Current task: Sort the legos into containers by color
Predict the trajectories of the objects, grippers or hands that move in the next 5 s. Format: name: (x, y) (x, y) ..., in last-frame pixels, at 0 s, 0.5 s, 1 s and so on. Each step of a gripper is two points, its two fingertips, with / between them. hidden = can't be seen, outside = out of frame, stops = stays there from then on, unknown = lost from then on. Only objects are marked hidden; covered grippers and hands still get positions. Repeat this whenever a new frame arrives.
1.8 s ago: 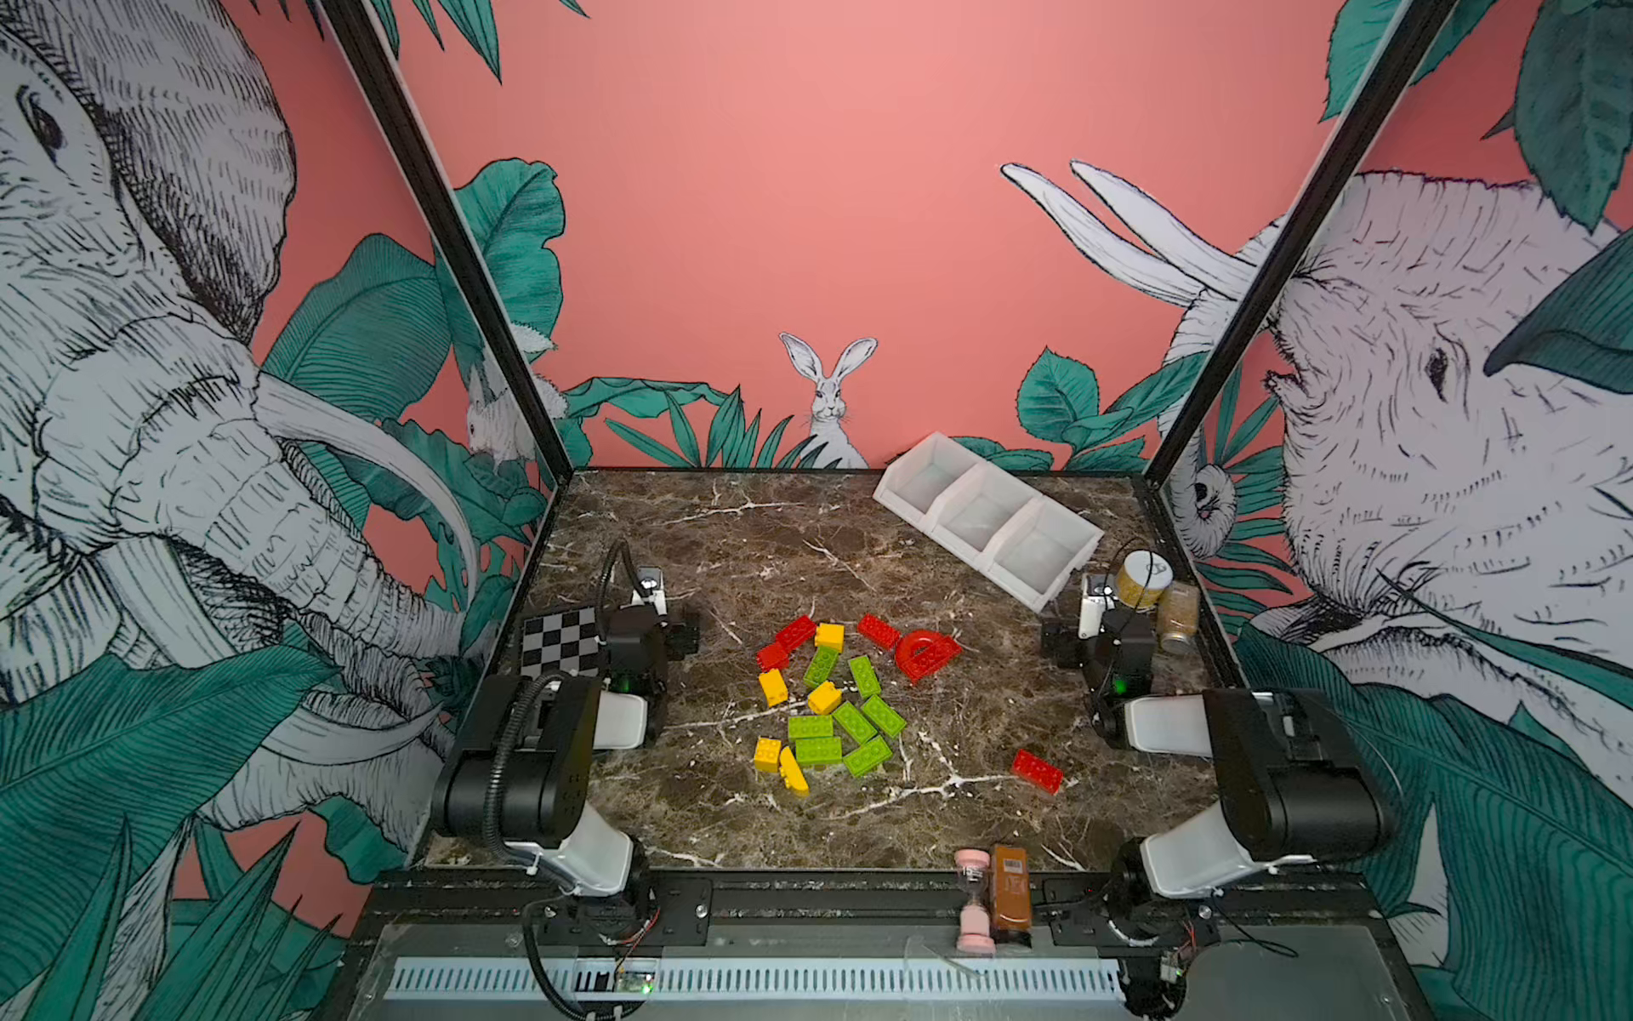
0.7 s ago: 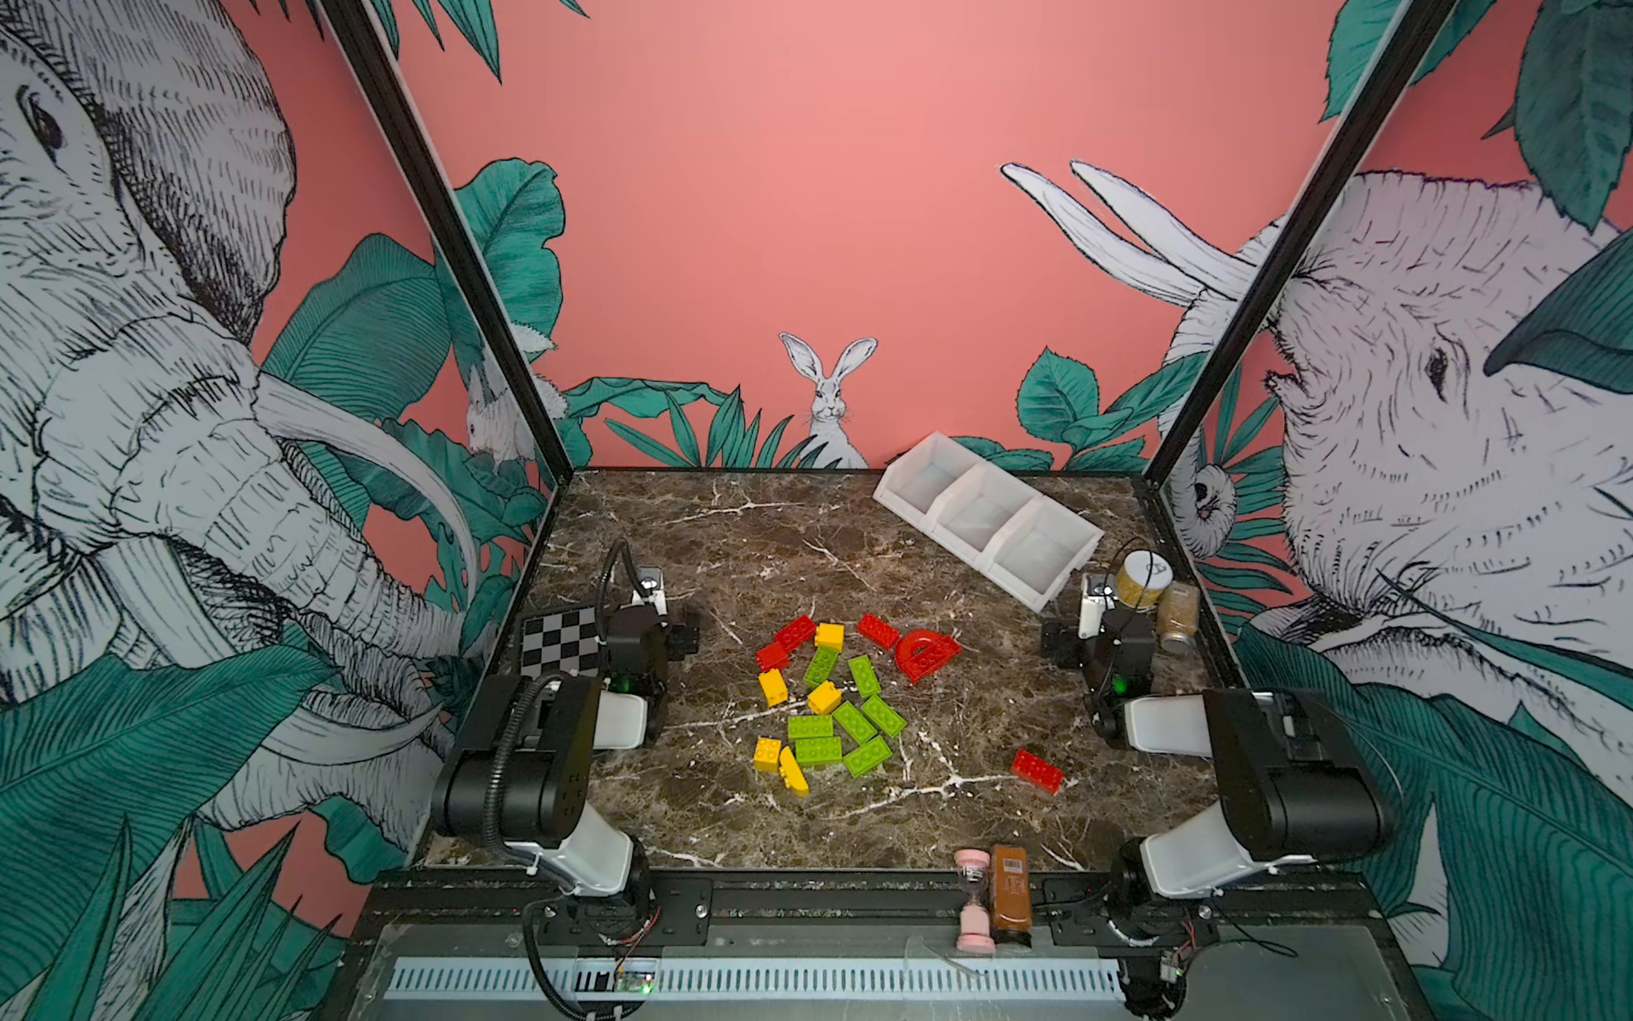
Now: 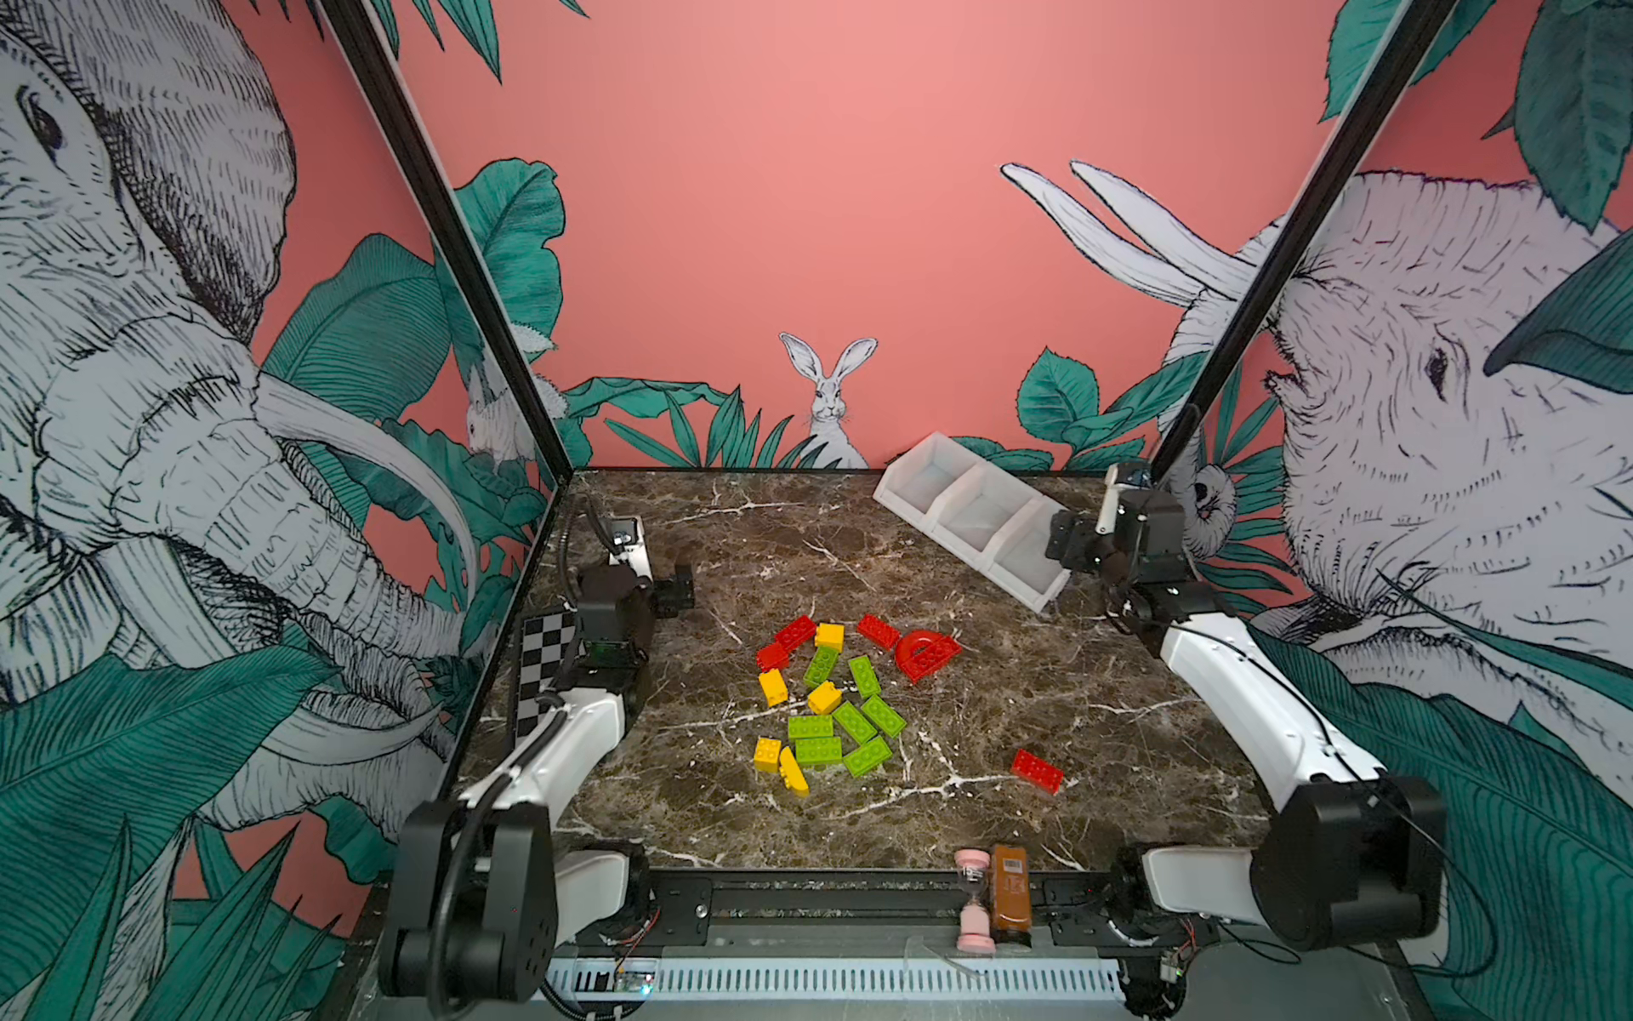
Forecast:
white three-compartment tray: (987, 521) (987, 521) (987, 521) (986, 521) (968, 525) (940, 536) stops
robot's left gripper: (619, 558)/(683, 555) (650, 595)/(713, 595) stops
robot's right gripper: (1050, 518)/(1103, 530) (992, 537)/(1039, 549) (984, 527)/(1028, 538) (989, 526)/(1019, 532) (994, 531)/(1004, 533) (964, 544)/(974, 545) (950, 545)/(981, 546) (972, 582)/(1016, 578) (1004, 746)/(1056, 740) (1007, 769)/(1061, 761) (1014, 781)/(1064, 775)

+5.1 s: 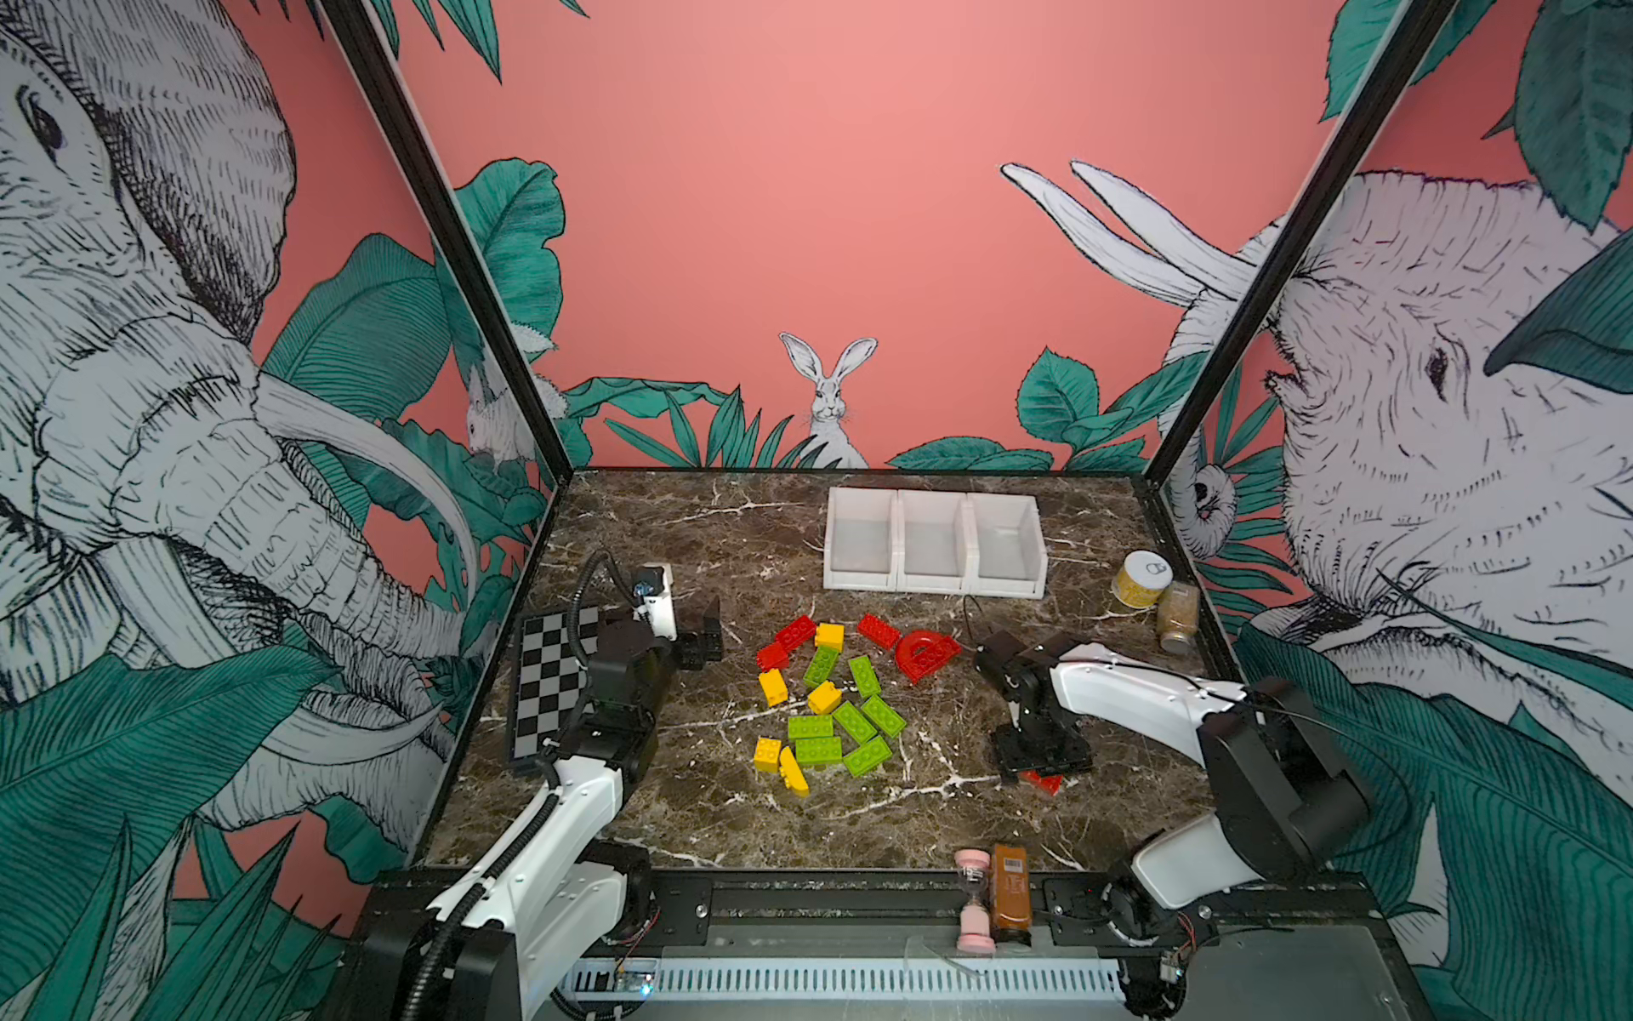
red lego brick: (1036, 768) (1031, 766) (1026, 763) (1017, 725) (1013, 618) (1009, 533) (1003, 531) hidden (990, 539) stops
robot's left gripper: (652, 599)/(716, 600) (653, 600)/(716, 601) (653, 601)/(716, 603) (653, 602)/(716, 604) (688, 603)/(746, 608) stops
robot's right gripper: (1015, 782)/(1063, 778) (1004, 773)/(1036, 775) (1002, 761)/(1028, 762) (997, 728)/(1014, 728) (994, 565)/(1010, 564) (997, 530)/(1012, 529) (989, 532)/(1013, 531) (970, 565)/(1003, 563) (924, 664)/(960, 668) (918, 639)/(954, 650) (914, 646)/(950, 656)

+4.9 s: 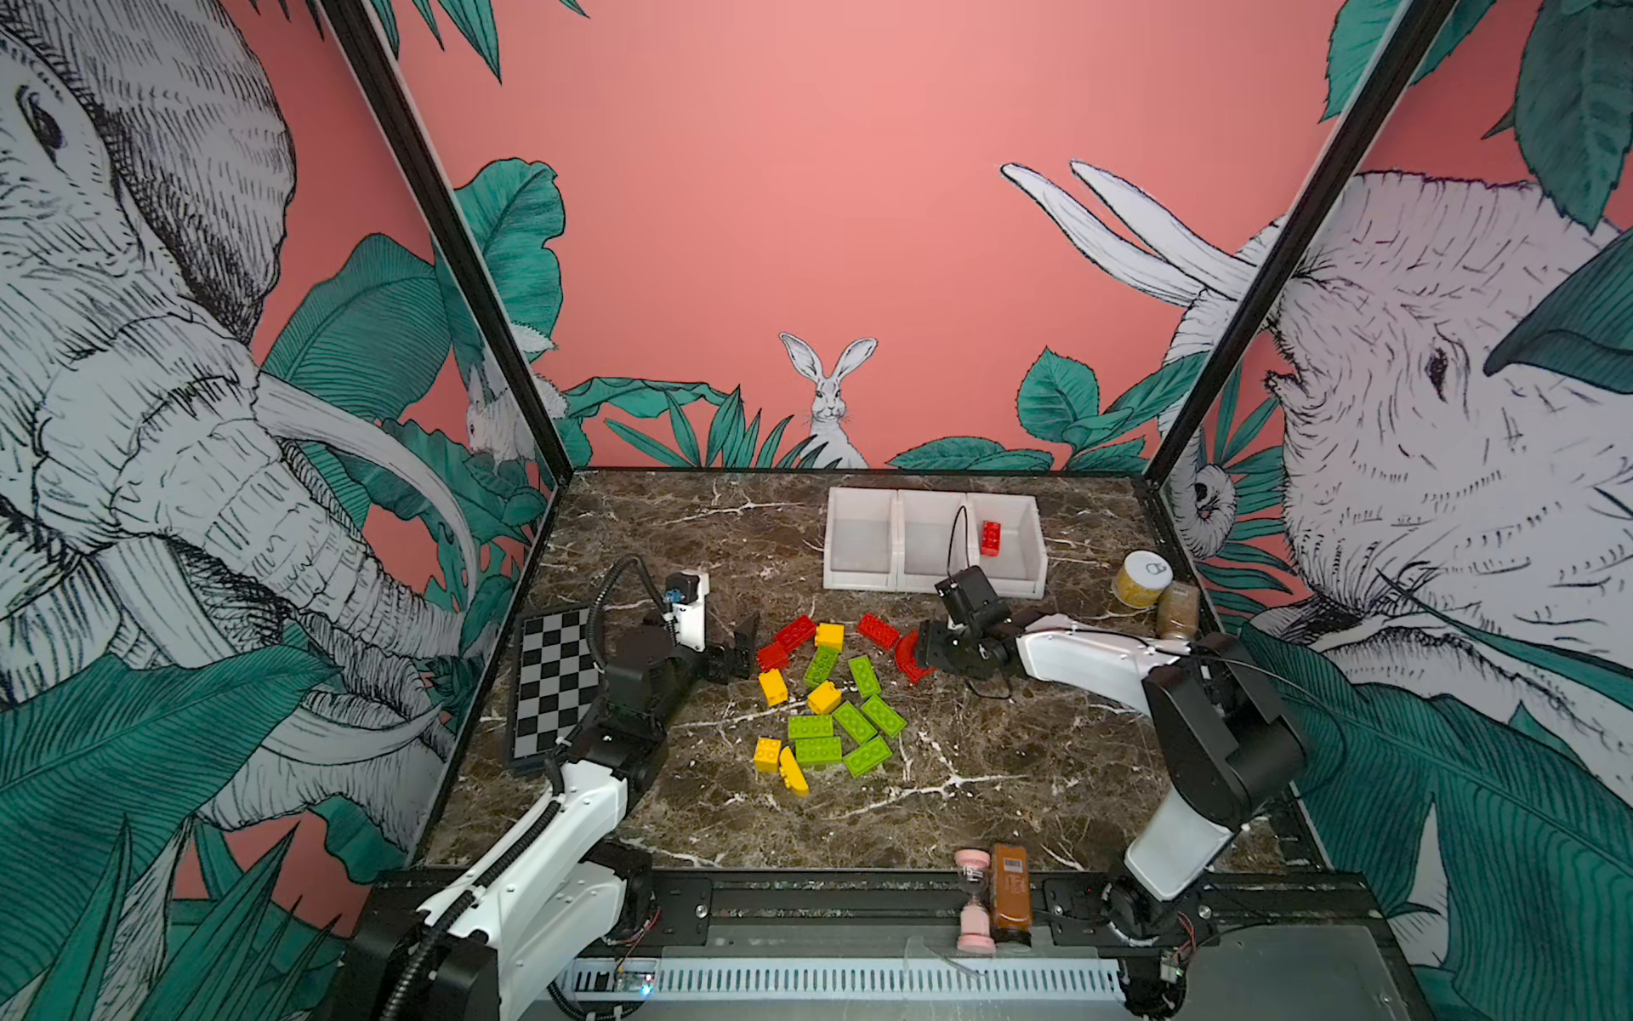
red lego arch: (921, 656) (921, 656) (932, 663) (943, 650) (972, 598) (1005, 528) (1009, 524) (1006, 544) stops
robot's right gripper: (915, 649)/(951, 659) (922, 649)/(956, 655) (931, 658)/(956, 659) (937, 655)/(953, 655) (982, 589)/(998, 590) (1006, 519)/(1021, 521) (1011, 517)/(1026, 518) (1006, 526)/(1024, 527) (1007, 529)/(1032, 530) (881, 594)/(905, 581) (865, 612)/(887, 597)

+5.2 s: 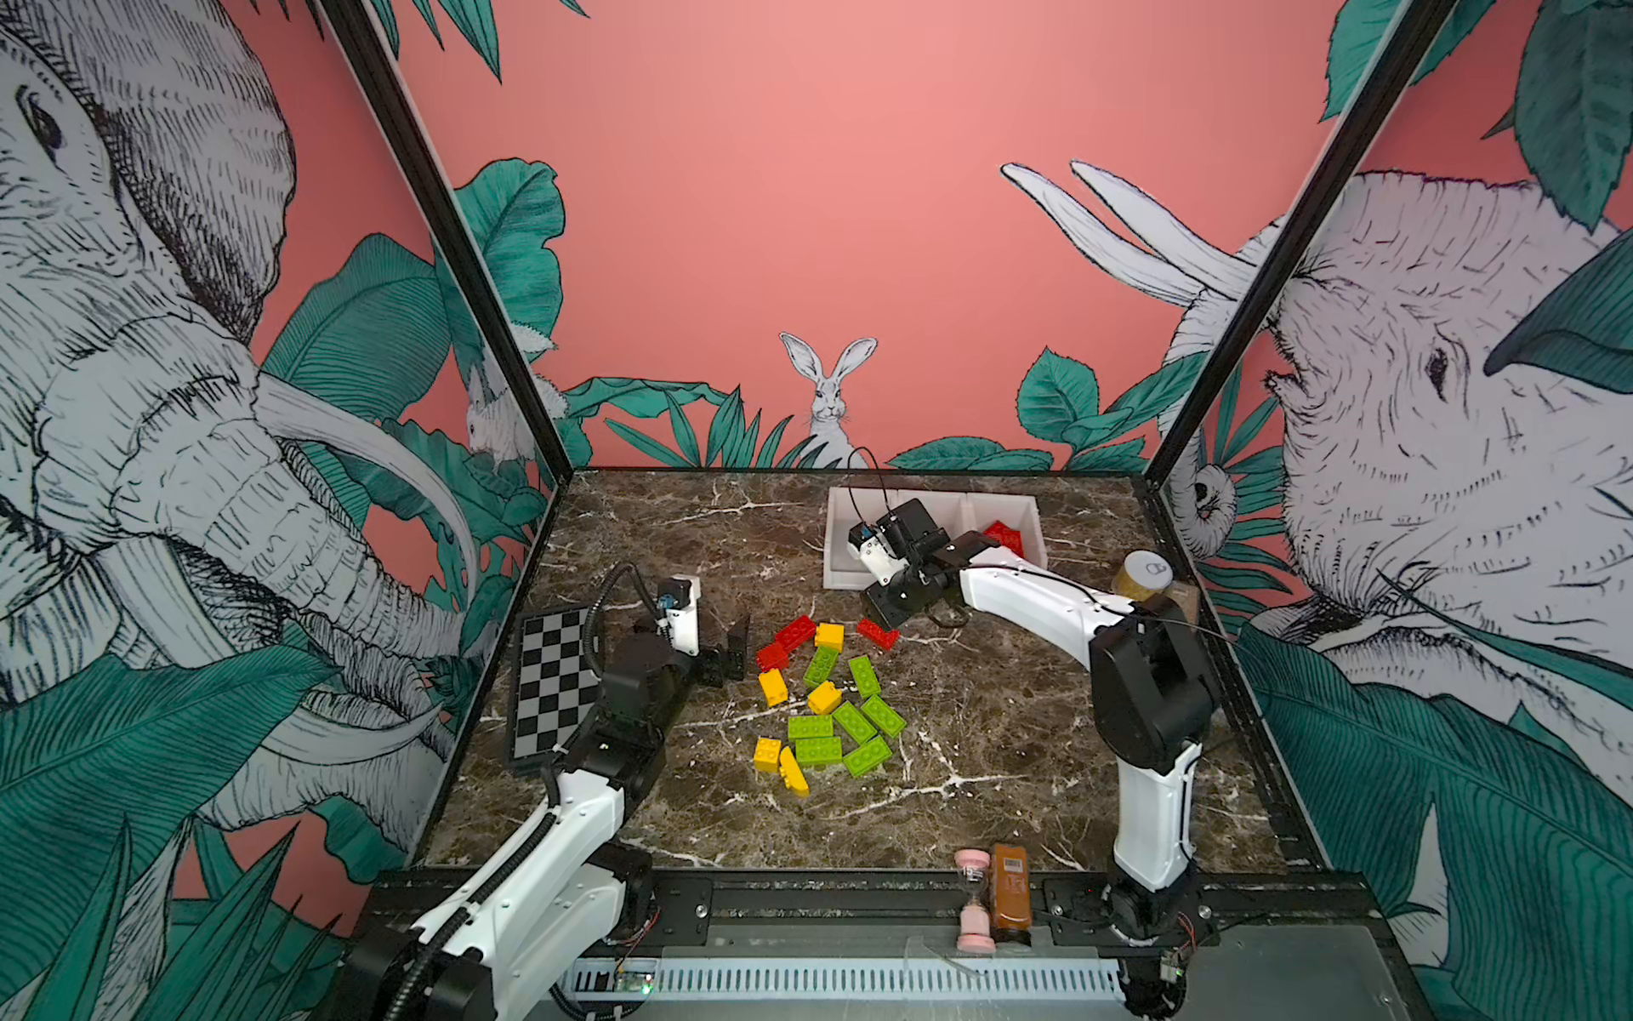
red lego brick: (878, 630) (878, 630) (878, 630) (892, 626) (959, 578) (999, 550) (1002, 553) (1003, 562) stops
robot's right gripper: (863, 615)/(885, 600) (863, 629)/(885, 614) (867, 637)/(883, 626) (877, 638)/(889, 630) (958, 558)/(973, 554) (1004, 514)/(1019, 514) (996, 513)/(1011, 514) (985, 518)/(1008, 520) (948, 557)/(979, 553) (864, 658)/(895, 647) (846, 667)/(876, 656)

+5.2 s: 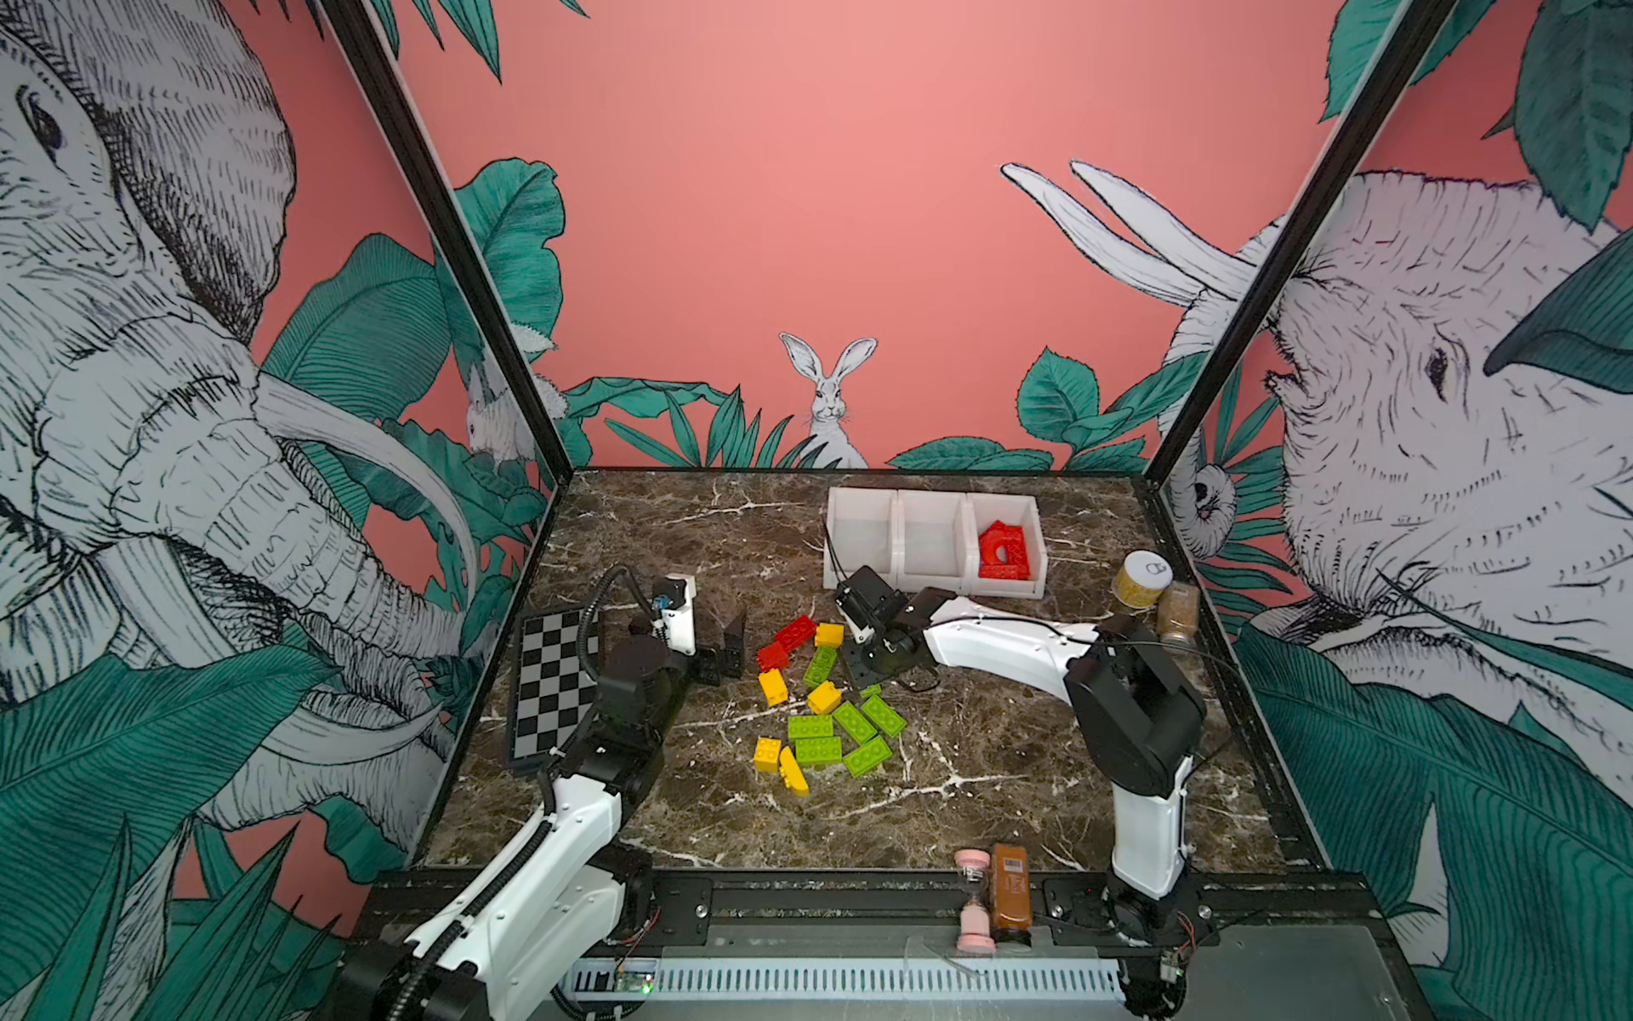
green lego brick: (865, 676) (865, 676) (871, 665) (896, 613) (936, 523) (925, 533) (923, 546) stops
robot's right gripper: (846, 674)/(875, 663) (849, 677)/(871, 669) (853, 674)/(868, 668) (892, 599)/(906, 596) (924, 517)/(937, 515) (913, 526)/(925, 525) (906, 532)/(931, 528) (894, 618)/(920, 605) (885, 697)/(909, 681) (873, 711)/(893, 695) (887, 707)/(907, 693)

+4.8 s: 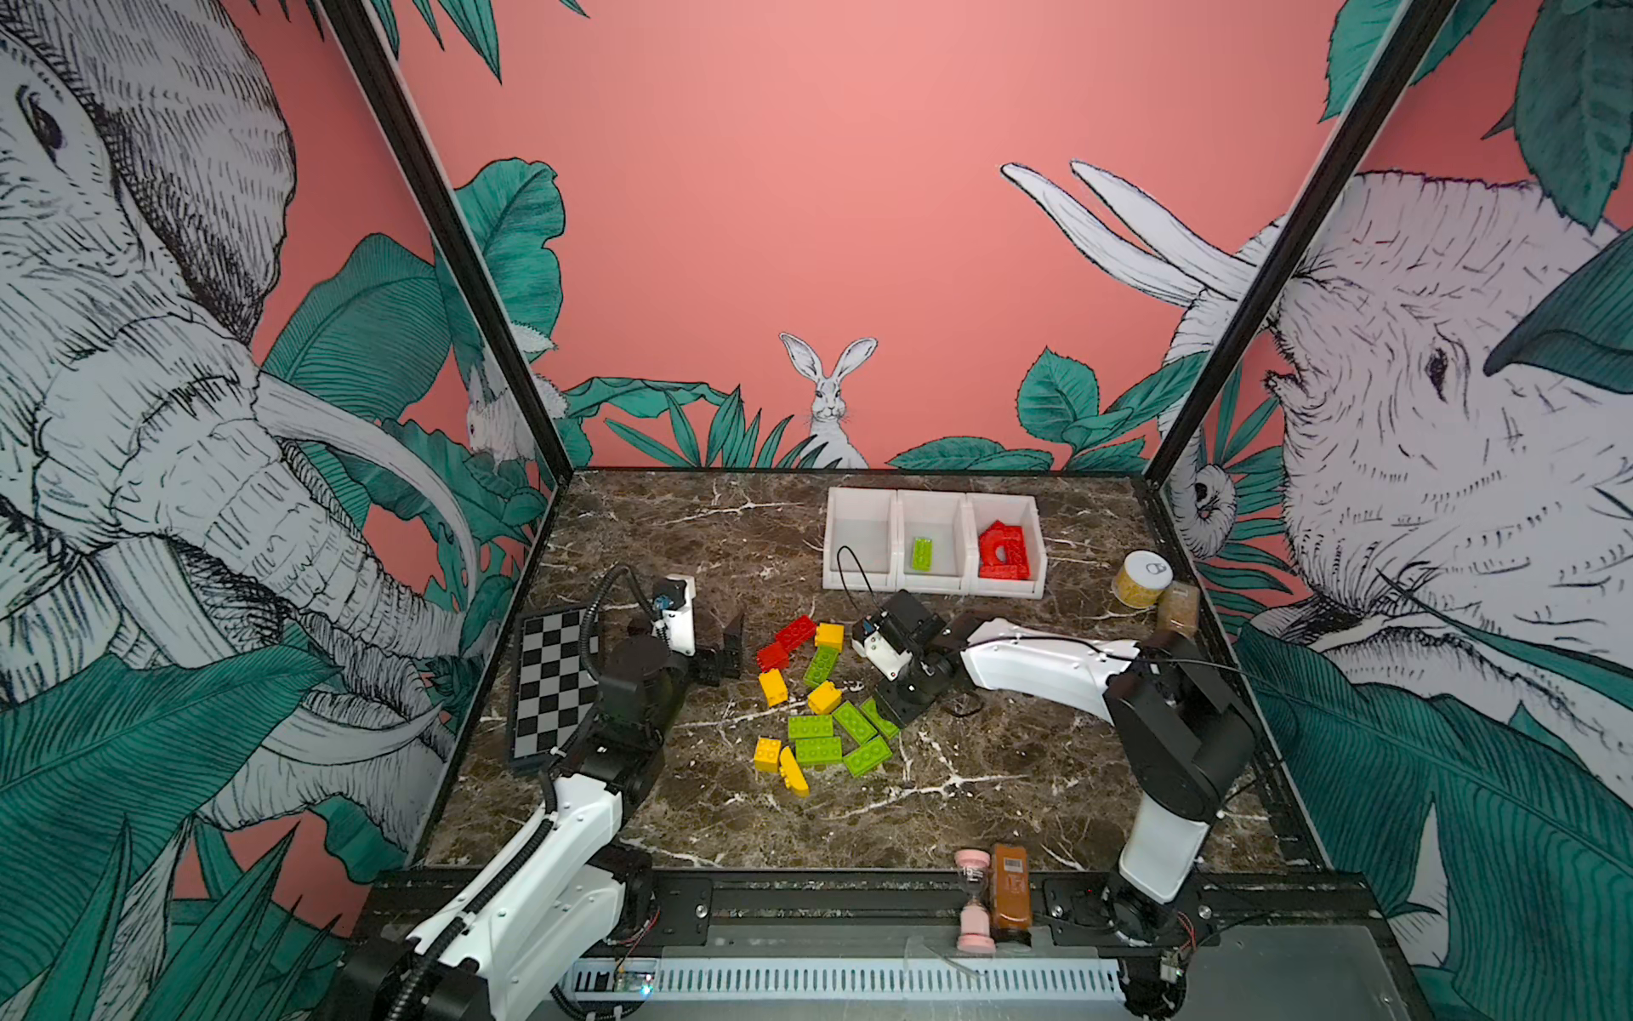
green lego brick: (880, 717) (910, 694) (913, 694) (911, 692) hidden (935, 539) (936, 531) (936, 541) hidden (939, 546) (939, 546)
robot's right gripper: (881, 713)/(901, 697) (911, 686)/(935, 673) (901, 696)/(927, 680) (904, 700)/(921, 689) (909, 622)/(923, 616) (923, 532)/(936, 530) (926, 521)/(939, 519) (925, 530)/(950, 526) (900, 574)/(928, 566) (845, 698)/(871, 678) (846, 734)/(870, 712)

